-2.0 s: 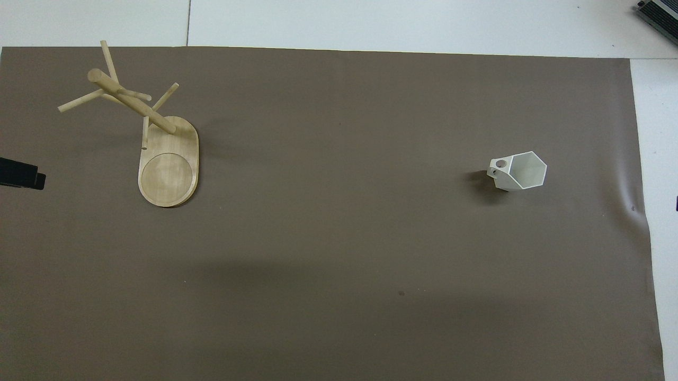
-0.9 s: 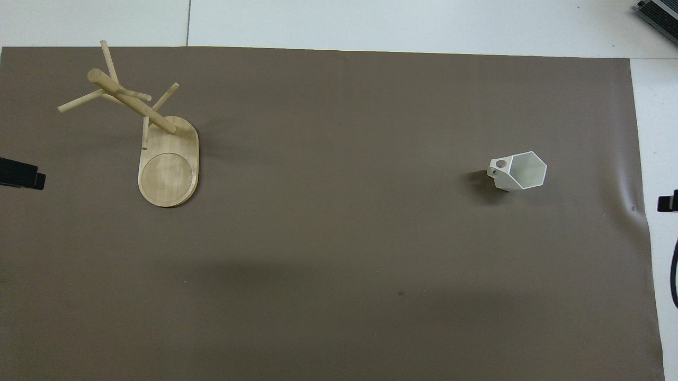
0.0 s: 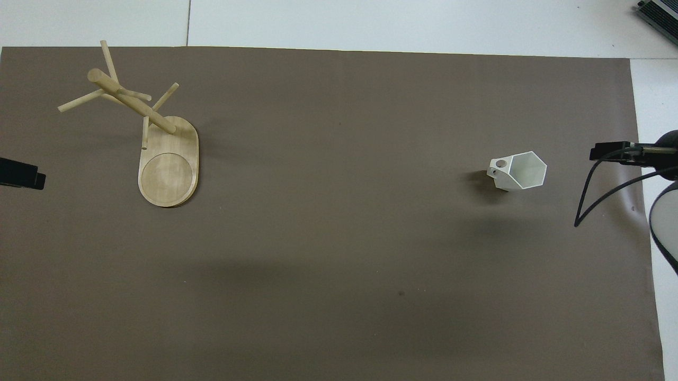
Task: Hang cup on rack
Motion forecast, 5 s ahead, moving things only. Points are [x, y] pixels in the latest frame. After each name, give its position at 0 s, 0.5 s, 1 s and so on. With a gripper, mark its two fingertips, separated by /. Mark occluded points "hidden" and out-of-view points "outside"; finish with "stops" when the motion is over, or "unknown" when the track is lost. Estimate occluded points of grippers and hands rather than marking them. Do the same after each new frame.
white hexagonal cup: [518, 170] [518, 170] [518, 170] [518, 170] [518, 170] [516, 170] [492, 155] [438, 121] [322, 122] [212, 157] [201, 157]
robot's left gripper: [39, 181]/outside [39, 181]/outside [39, 181]/outside [39, 181]/outside [39, 181]/outside [39, 181]/outside [39, 181]/outside [38, 181]/outside [54, 183]/outside [90, 193]/[52, 154] [116, 213]/[98, 160]
robot's right gripper: [642, 161]/[594, 155] [601, 162]/[558, 157] [576, 165]/[538, 159] [560, 172]/[527, 165] [552, 176]/[524, 168] [536, 174]/[533, 173] [531, 164]/[529, 163] [467, 122]/[465, 121] [348, 122]/[346, 122] [244, 159]/[242, 159] [236, 158]/[234, 157]

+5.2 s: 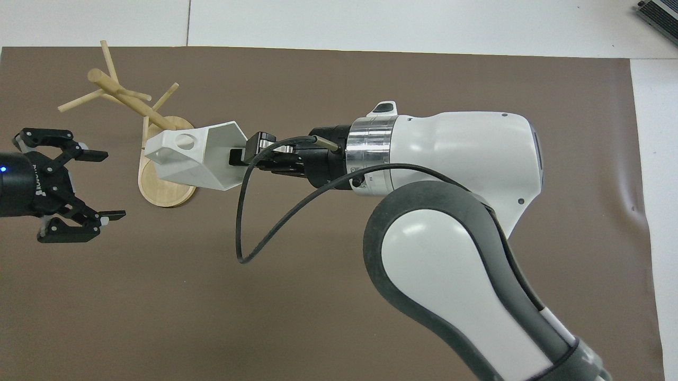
white hexagonal cup: [199, 156] [182, 171] [180, 176] [181, 183] [181, 184] [181, 184] [181, 178] [176, 158] [175, 143] [178, 138] [184, 130]
robot's left gripper: [122, 212]/[105, 158] [165, 202]/[148, 147] [171, 204]/[155, 149] [177, 217]/[166, 160] [180, 213]/[171, 167] [180, 213]/[173, 171] [180, 211]/[172, 170] [177, 199]/[164, 160] [182, 182]/[158, 156] [194, 176]/[164, 163] [203, 159]/[174, 152]
robot's right gripper: [235, 159]/[234, 158] [220, 173]/[219, 172] [218, 177]/[216, 177] [216, 185]/[214, 185] [217, 184]/[215, 183] [217, 185]/[215, 184] [238, 189]/[206, 181] [294, 151]/[257, 131] [446, 112]/[405, 104] [568, 124]/[516, 127] [611, 143]/[556, 150]

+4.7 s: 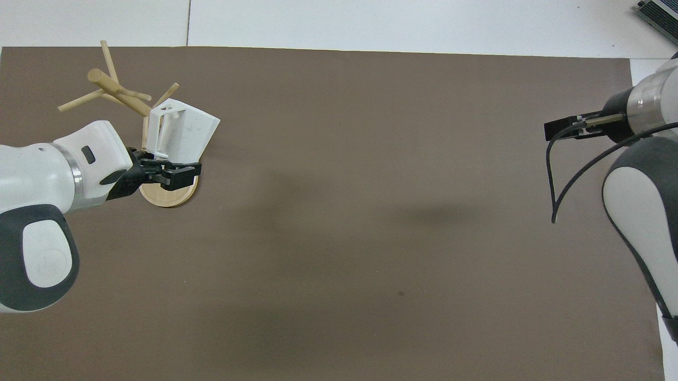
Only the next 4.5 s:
white hexagonal cup: [182, 133] [185, 126] [180, 121] [168, 110] [156, 107] [150, 104] stops
robot's left gripper: [199, 167]/[170, 158] [203, 156]/[175, 149] [199, 152]/[171, 146] [188, 140]/[160, 135] [177, 136]/[149, 134] [175, 132]/[148, 136] [175, 129]/[138, 136] [150, 142]/[105, 142] [106, 175]/[50, 169] [81, 167]/[19, 159]
robot's right gripper: [603, 128]/[549, 134] [640, 152]/[583, 157] outside/[619, 174] [673, 182]/[619, 175] [642, 181]/[588, 177] [638, 181]/[584, 178] [642, 182]/[587, 178] [661, 181]/[602, 178] stops

